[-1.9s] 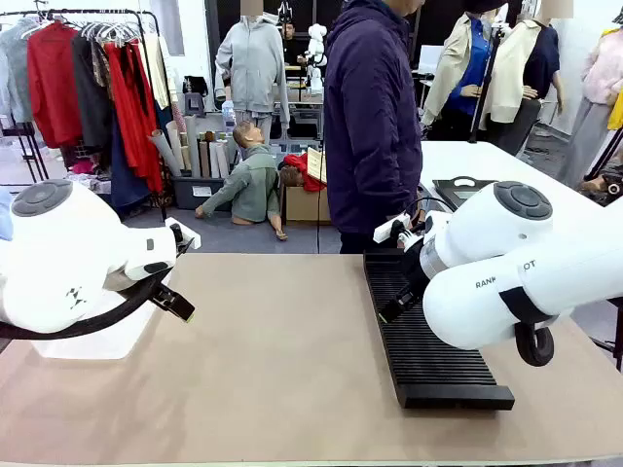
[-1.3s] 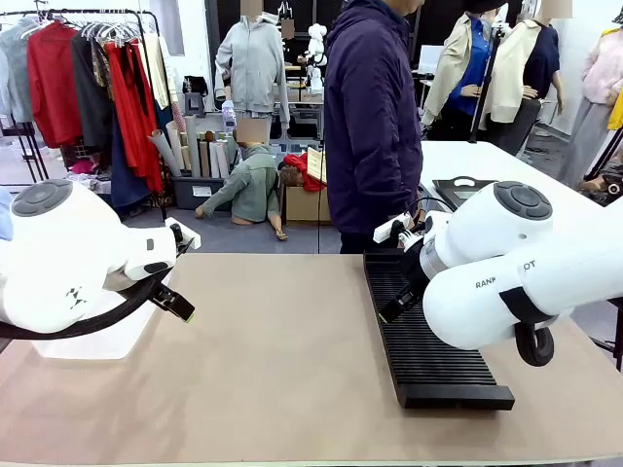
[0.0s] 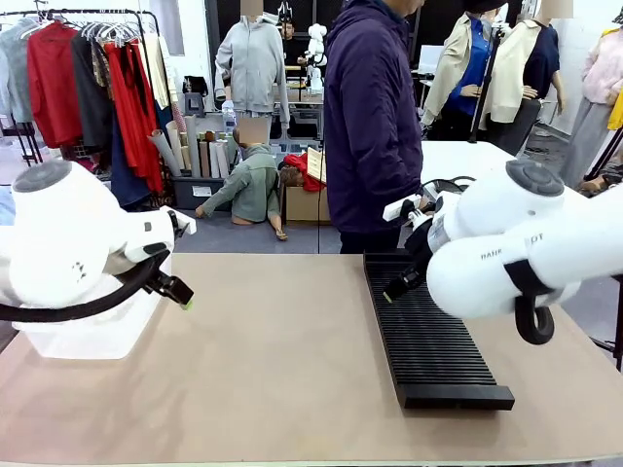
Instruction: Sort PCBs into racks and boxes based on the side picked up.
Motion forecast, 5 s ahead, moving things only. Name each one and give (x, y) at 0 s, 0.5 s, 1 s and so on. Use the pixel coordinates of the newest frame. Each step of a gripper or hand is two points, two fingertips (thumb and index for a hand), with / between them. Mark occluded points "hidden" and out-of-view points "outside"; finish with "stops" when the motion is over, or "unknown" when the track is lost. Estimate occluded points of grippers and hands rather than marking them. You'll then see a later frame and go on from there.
black serving tray: (490, 201) hidden (492, 201) (447, 194) (403, 187) (343, 189) (296, 205) (276, 218) (287, 224) stops
green circuit board: hidden hidden hidden hidden hidden (322, 193) (278, 206) (260, 216) (274, 216) (272, 203) (270, 191)
green circuit board: hidden hidden hidden hidden hidden (359, 187) (321, 204) (305, 218) (315, 223) (313, 223) (310, 222)
hand on the left: outside outside (514, 216)/(508, 227) (441, 204)/(438, 215) (368, 193)/(368, 203) (277, 188)/(280, 199) (273, 194)/(251, 206) (274, 204)/(241, 211) (277, 207)/(254, 208) (272, 190)/(264, 189) (271, 174)/(275, 169)
hand on the right: outside (446, 154)/(458, 151) outside outside outside (375, 167)/(395, 178) (351, 189)/(361, 203) (343, 205)/(347, 222) (349, 212)/(358, 230) (343, 212)/(357, 229) (338, 208)/(353, 225)
robot's left gripper: (187, 305)/(155, 289) (193, 250)/(160, 249) (166, 189)/(145, 211) (98, 158)/(89, 196) (57, 159)/(57, 200) stops
robot's right gripper: (425, 276)/(393, 294) (432, 246)/(396, 250) (451, 207)/(427, 187) (499, 191)/(494, 159) (522, 196)/(525, 160) (523, 198)/(525, 163) stops

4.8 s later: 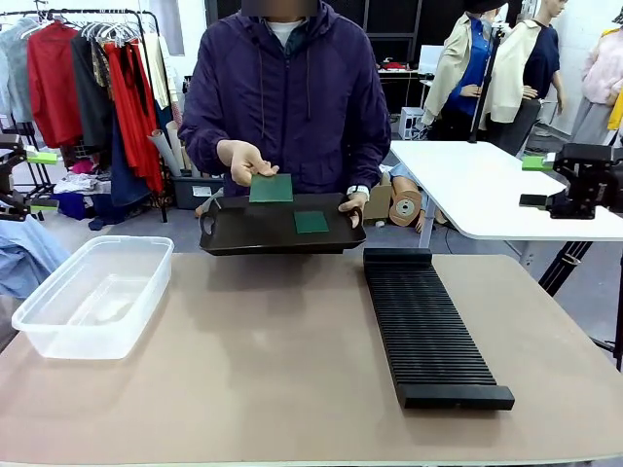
green circuit board: (271, 189) (269, 194) (267, 198) (262, 204) (257, 209) (262, 212) (262, 214) (262, 217) stops
hand on the left: (272, 173)/(276, 168) (270, 176)/(274, 170) (268, 178)/(272, 171) (264, 182)/(268, 174) (260, 188)/(265, 179) (265, 191)/(271, 182) (265, 192)/(271, 183) (265, 195)/(271, 185) stops
hand on the right: (340, 208)/(354, 226) (336, 207)/(352, 224) (333, 207)/(350, 223) (334, 208)/(351, 225) (339, 211)/(354, 230) (346, 212)/(362, 231) stops
robot's left gripper: (56, 162)/(56, 202) (56, 162)/(56, 202) (56, 162)/(57, 203) (91, 164)/(95, 206) (115, 171)/(126, 213) (153, 189)/(163, 226) (187, 204)/(196, 233) (224, 201)/(229, 228) (246, 198)/(249, 226) (249, 200)/(251, 225) (258, 209)/(259, 221)
robot's right gripper: (522, 199)/(525, 164) (519, 205)/(521, 170) (517, 212)/(519, 177) stops

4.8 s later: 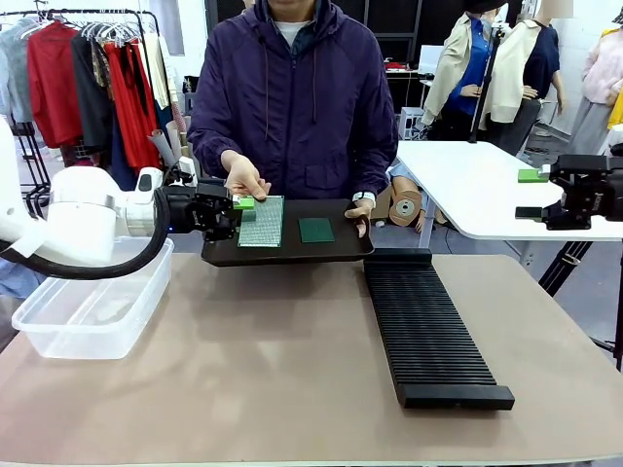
green circuit board: (261, 221) (261, 221) (261, 222) (261, 222) (261, 222) (255, 219) (228, 202) (195, 193) (150, 216) (115, 229) (105, 242)
hand on the left: (264, 197)/(270, 187) (264, 198)/(269, 188) (264, 199)/(269, 188) (262, 197)/(268, 189) (249, 194)/(253, 194) (209, 198)/(205, 216) (210, 203)/(206, 230) (204, 219)/(203, 231) (213, 222)/(208, 231) (224, 224)/(215, 232) (228, 222)/(217, 229)
robot's left gripper: (254, 205)/(256, 222) (259, 215)/(259, 218) (259, 217)/(259, 217) (259, 217)/(259, 218) (259, 217)/(259, 218) (258, 217)/(258, 218) (225, 197)/(225, 198) (197, 182)/(197, 183) (152, 211)/(152, 212) (110, 224)/(110, 224) (106, 236)/(105, 236)

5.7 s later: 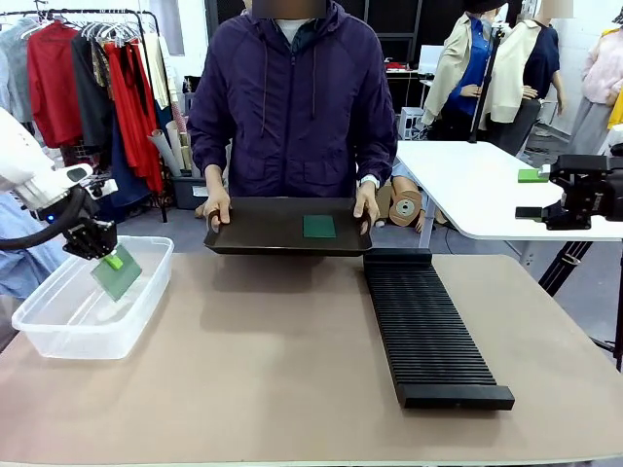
green circuit board: (117, 272) (122, 287) (121, 291) (120, 295) (119, 299) (118, 304) stops
green circuit board: (319, 227) (319, 225) (320, 225) (322, 226) (321, 226) (321, 226) (320, 226) (314, 226) (294, 216) (289, 203) (283, 200)
hand on the right: (356, 215)/(363, 233) (356, 214)/(364, 231) (337, 212)/(355, 228) (304, 210)/(336, 222) (311, 212)/(337, 220) (318, 215)/(337, 217) (323, 215)/(336, 216) (321, 210)/(327, 211) (303, 200)/(309, 193) (292, 184)/(297, 188) (284, 180)/(293, 185)
robot's left gripper: (117, 266)/(117, 266) (123, 283)/(123, 284) (124, 286)/(123, 286) (128, 281)/(116, 286) (125, 270)/(98, 280) (119, 257)/(88, 266) (118, 249)/(86, 258) (122, 244)/(91, 256) (133, 204)/(111, 230) (130, 167)/(124, 204) (130, 162)/(128, 199)

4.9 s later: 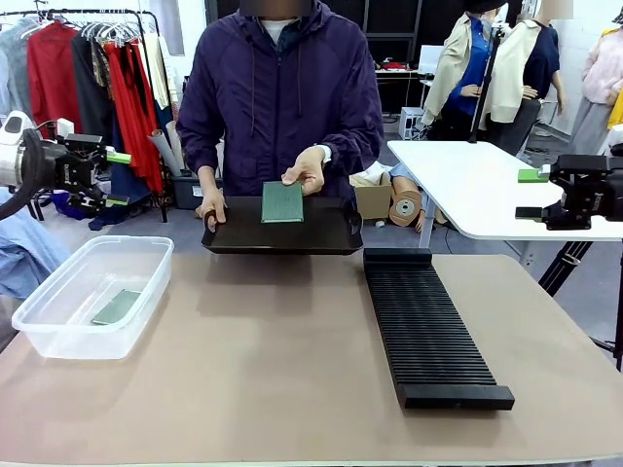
hand on the left: (222, 221)/(212, 228) (215, 221)/(205, 227) (211, 224)/(200, 230) (213, 224)/(202, 230) (219, 226)/(209, 233) stops
robot's left gripper: (130, 162)/(128, 198) (130, 163)/(128, 199) (130, 163)/(128, 199) (134, 164)/(131, 200) (161, 168)/(164, 203) (182, 178)/(188, 211) (210, 185)/(213, 218) (236, 199)/(239, 228) (255, 194)/(258, 223) (266, 196)/(269, 222) (272, 202)/(273, 217)

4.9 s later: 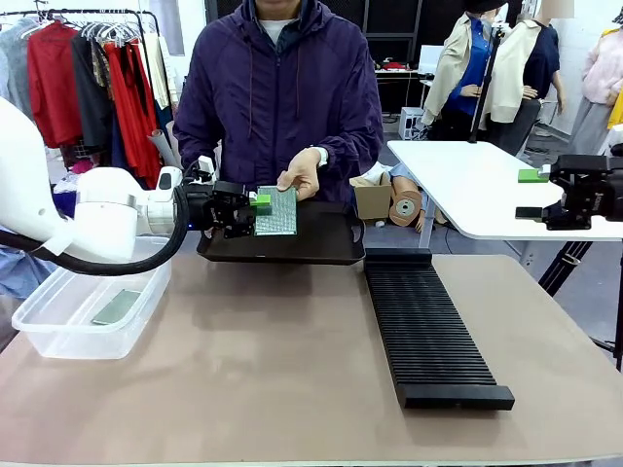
green circuit board: (275, 210) (274, 213) (274, 212) (274, 212) (274, 212) (274, 212) (274, 212) (269, 210) (254, 205) (218, 210) (168, 206)
hand on the right: (280, 188)/(290, 194) (280, 191)/(290, 197) (281, 191)/(291, 197) (281, 191)/(291, 196) (293, 195)/(300, 202) (322, 207)/(323, 218) (351, 219)/(346, 234) (352, 222)/(345, 237) (354, 216)/(348, 232) (362, 221)/(355, 236) (366, 223)/(358, 237)
robot's left gripper: (270, 201)/(272, 218) (276, 203)/(277, 207) (277, 204)/(277, 205) (276, 204)/(276, 205) (276, 204)/(277, 205) (276, 204)/(277, 205) (276, 204)/(277, 205) (276, 204)/(276, 205) (255, 197)/(255, 197) (222, 202)/(222, 203) (175, 200)/(175, 201)

